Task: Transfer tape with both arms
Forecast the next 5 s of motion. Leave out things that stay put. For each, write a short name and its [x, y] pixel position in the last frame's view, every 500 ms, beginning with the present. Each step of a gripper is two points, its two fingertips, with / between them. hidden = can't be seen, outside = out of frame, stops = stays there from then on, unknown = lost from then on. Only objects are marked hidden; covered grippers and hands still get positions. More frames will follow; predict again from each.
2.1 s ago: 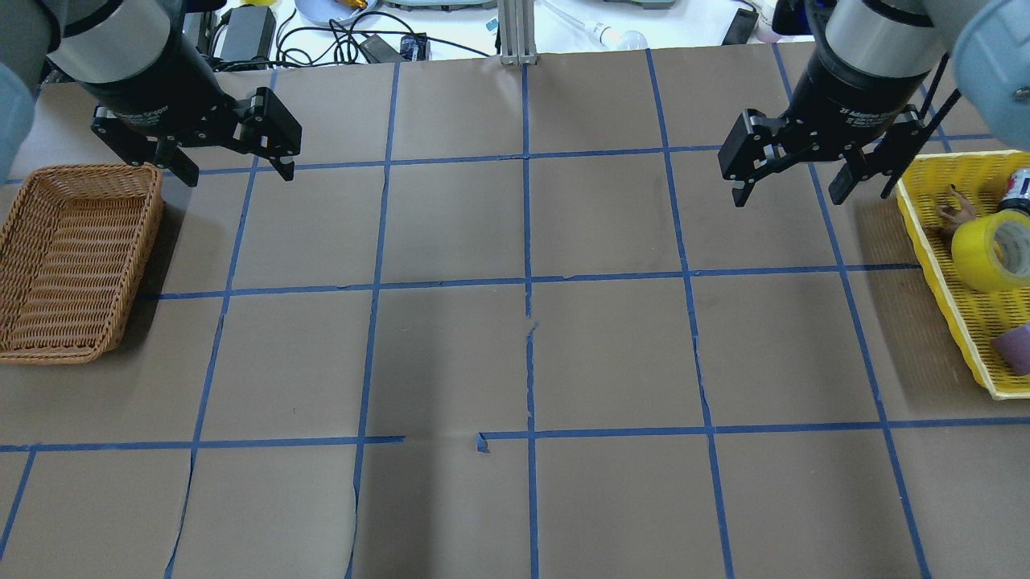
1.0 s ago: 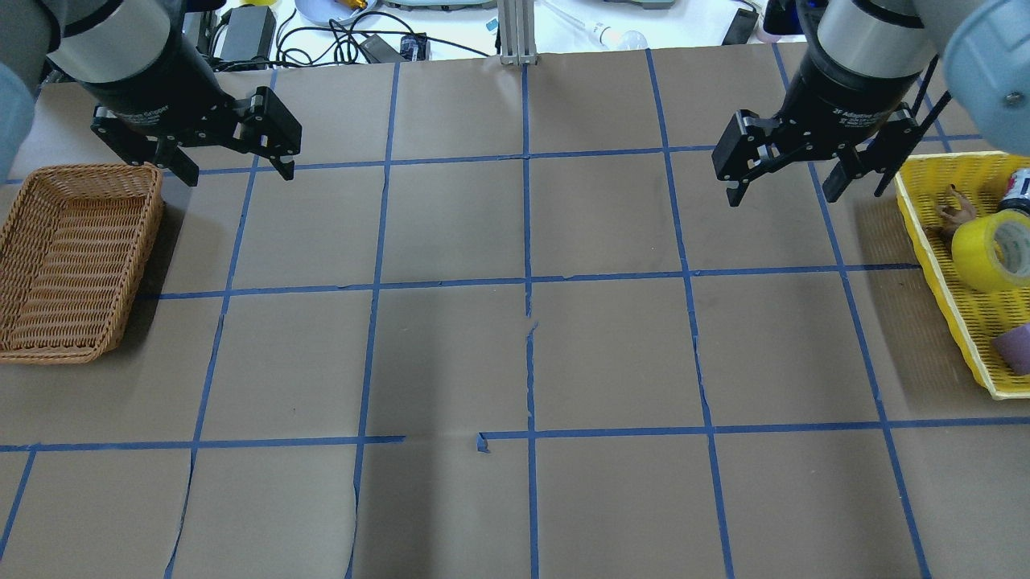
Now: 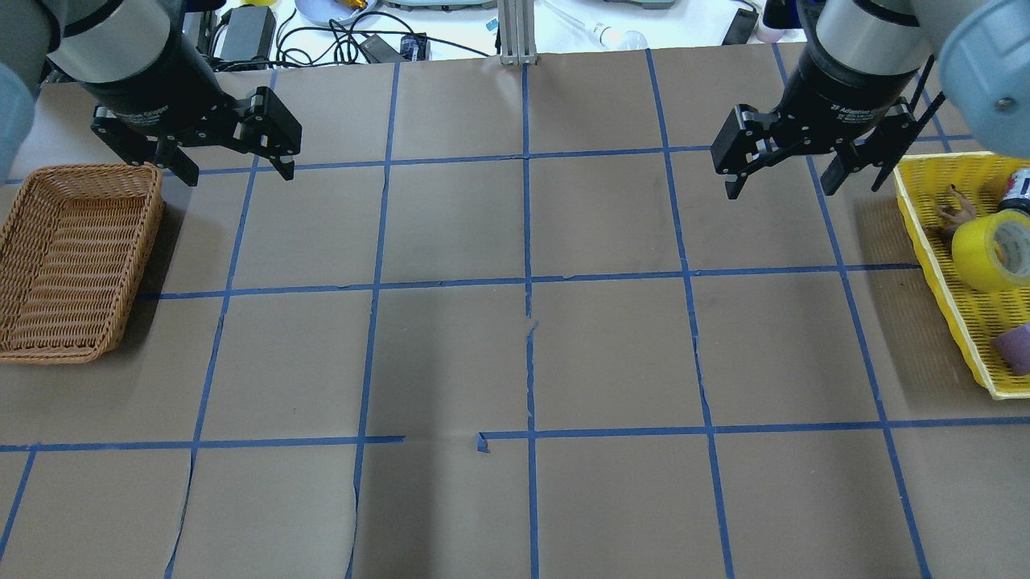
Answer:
yellow tape roll: [995, 251] [995, 251] [995, 251] [995, 251] [995, 251] [995, 251] [999, 246] [1003, 242] [1007, 237] [889, 231] [753, 225]
robot's right gripper: [736, 191]/[826, 188] [739, 187]/[830, 184] [745, 185]/[836, 182] [846, 138]/[935, 148] [982, 149]/outside [1004, 186]/outside [987, 206]/outside [980, 216]/outside [1010, 214]/[1027, 217] [1018, 181]/outside [782, 164]/[797, 171]

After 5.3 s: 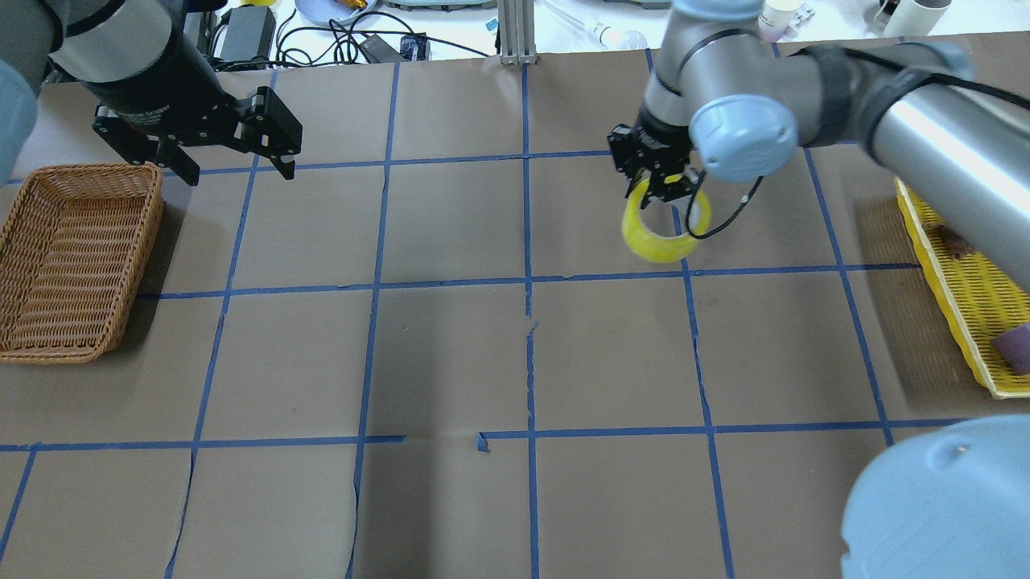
yellow tape roll: [665, 220] [575, 281] [536, 320] [533, 326] [533, 326] [533, 326] [533, 326] [533, 326] [533, 326] [526, 305] [484, 266]
robot's left gripper: [200, 177]/[287, 171] [200, 177]/[287, 171] [200, 177]/[287, 171] [200, 177]/[287, 171] [199, 177]/[287, 171] [226, 183]/[311, 178] [374, 242]/[443, 241] [442, 297]/[503, 299] [471, 318]/[516, 319] [490, 321]/[504, 321] [425, 249]/[439, 249]
robot's right gripper: [635, 198]/[646, 206] [539, 259]/[549, 267] [517, 296]/[526, 304] [506, 270]/[537, 294] [596, 174]/[657, 202] [755, 152]/[842, 156] [765, 181]/[855, 183] [738, 182]/[825, 189] stops

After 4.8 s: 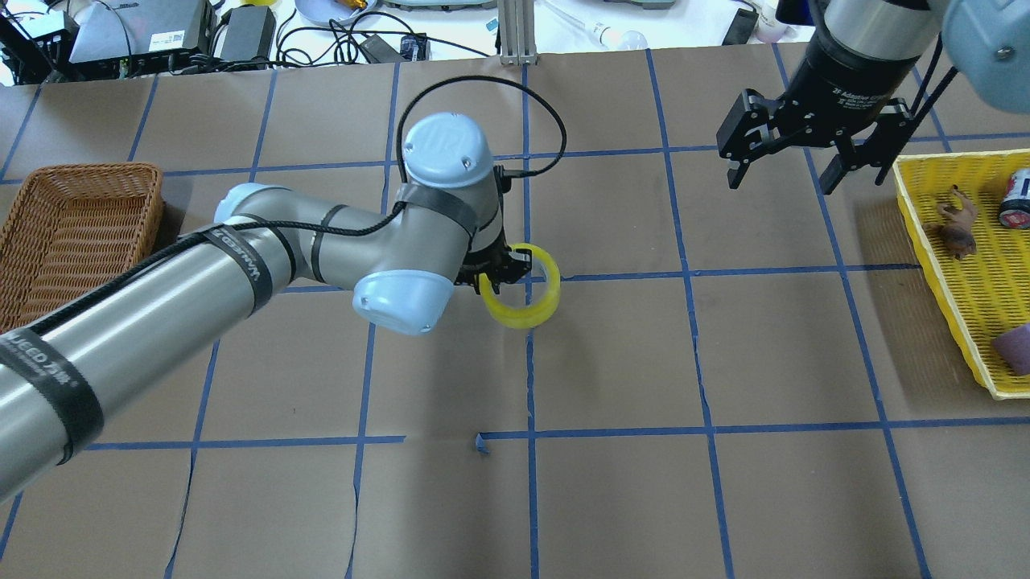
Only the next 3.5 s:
yellow tape roll: [520, 286] [442, 243] [168, 223] [90, 244] [78, 254] [87, 259] stops
robot's left gripper: [476, 286]/[490, 286] [323, 217]/[338, 219] [109, 212]/[122, 216] [41, 230]/[52, 235] [41, 238]/[52, 243] [36, 198]/[88, 216] [157, 165]/[229, 173] [226, 187]/[313, 182]

